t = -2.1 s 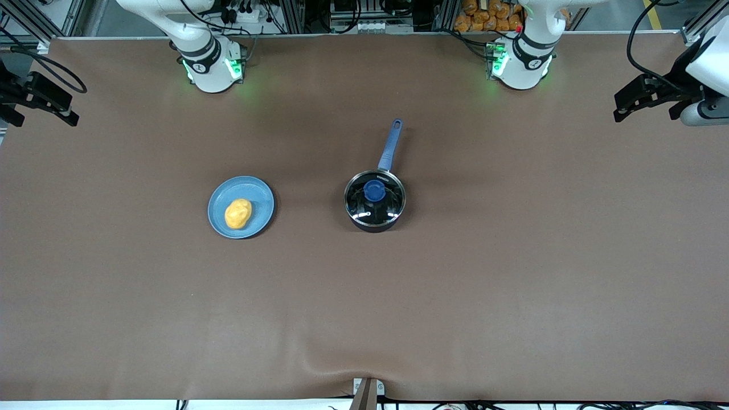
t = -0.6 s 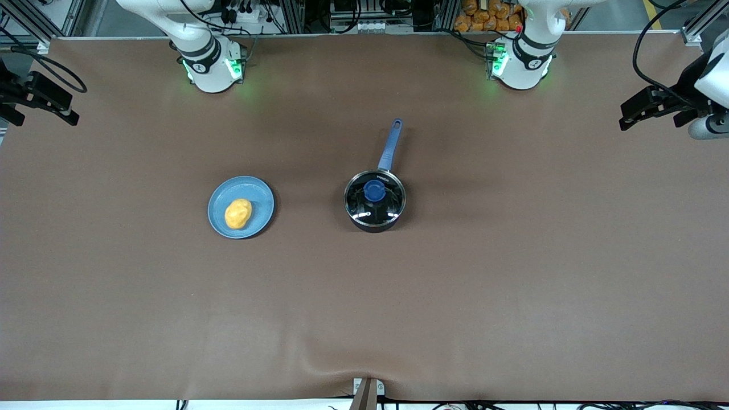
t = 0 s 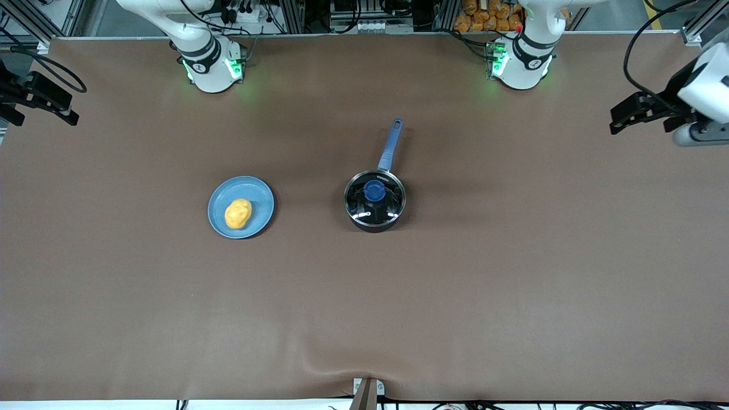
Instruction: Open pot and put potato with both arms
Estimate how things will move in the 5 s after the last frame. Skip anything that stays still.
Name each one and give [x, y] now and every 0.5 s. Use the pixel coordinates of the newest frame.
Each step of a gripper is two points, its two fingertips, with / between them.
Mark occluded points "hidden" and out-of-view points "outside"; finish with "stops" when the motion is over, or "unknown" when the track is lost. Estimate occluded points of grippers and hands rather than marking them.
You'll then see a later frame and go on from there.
robot's left gripper: [613, 131]/[663, 128] [543, 164]/[587, 165] [454, 173]/[494, 169] [388, 180]/[424, 176] [361, 187]/[394, 180] [357, 192]/[389, 187] [357, 190]/[389, 187] [358, 191]/[389, 187] [360, 191]/[387, 188] [364, 191]/[383, 189] [367, 187]/[387, 184]

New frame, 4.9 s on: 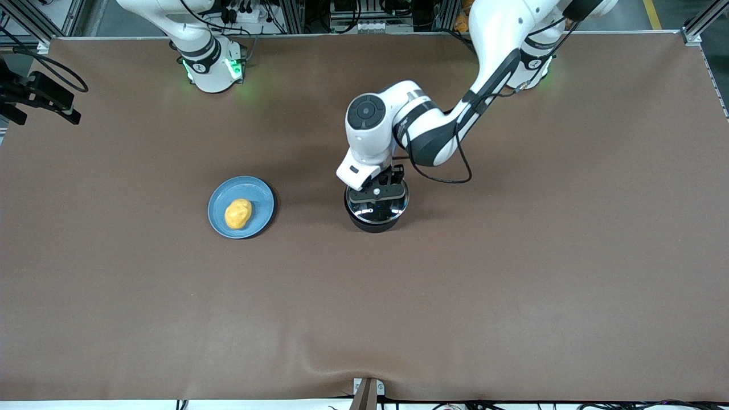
glass lid with blue knob: [377, 197] [405, 196] [458, 211] [512, 227] [548, 238] stops
robot's left gripper: [366, 188]/[386, 186] [391, 186]/[414, 181] [480, 221]/[504, 215] [540, 235]/[562, 231] [540, 232]/[559, 229] [541, 234]/[560, 231] [552, 243]/[583, 239] [598, 224]/[639, 218] [620, 185]/[665, 177] [628, 147]/[676, 138] [624, 132]/[672, 125]
robot's right gripper: [27, 121]/[77, 120] [26, 121]/[77, 120] [41, 136]/[89, 136] [77, 170]/[119, 170] [99, 200]/[138, 200] [150, 209]/[182, 215] [193, 213]/[222, 221] [213, 213]/[241, 220] [215, 210]/[242, 217] [221, 209]/[247, 217] [230, 209]/[250, 215]

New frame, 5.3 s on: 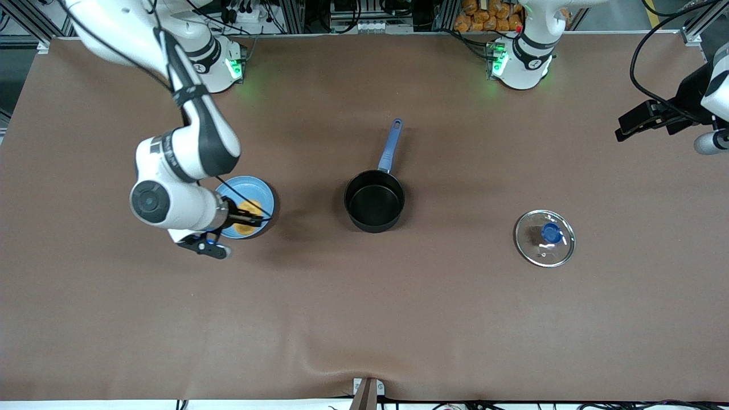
yellow potato: [247, 216] [320, 209] [366, 204] [377, 205] stops
robot's right gripper: [237, 213]/[259, 220] [319, 203]/[343, 205] [356, 195]/[379, 196] [363, 196]/[385, 196] [364, 200]/[385, 201] [362, 200]/[390, 202] [360, 200]/[391, 203] [330, 202]/[365, 208] [248, 207]/[284, 221] [160, 202]/[196, 217] [77, 181]/[119, 191]

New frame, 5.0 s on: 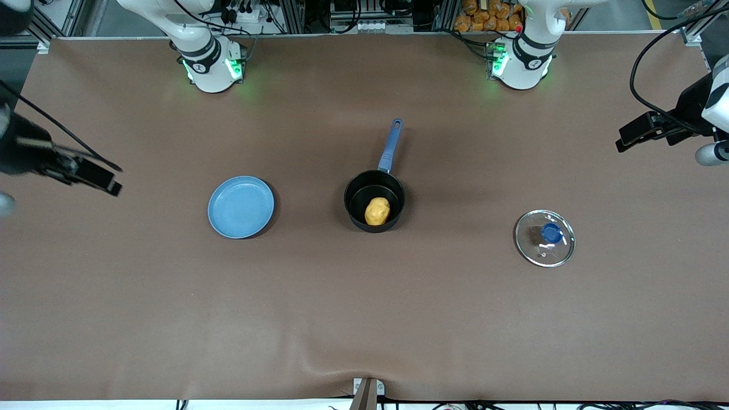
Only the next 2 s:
robot's right gripper: [75, 180]/[118, 190] [27, 139]/[75, 148] [27, 137]/[77, 142] [34, 130]/[83, 135] unknown

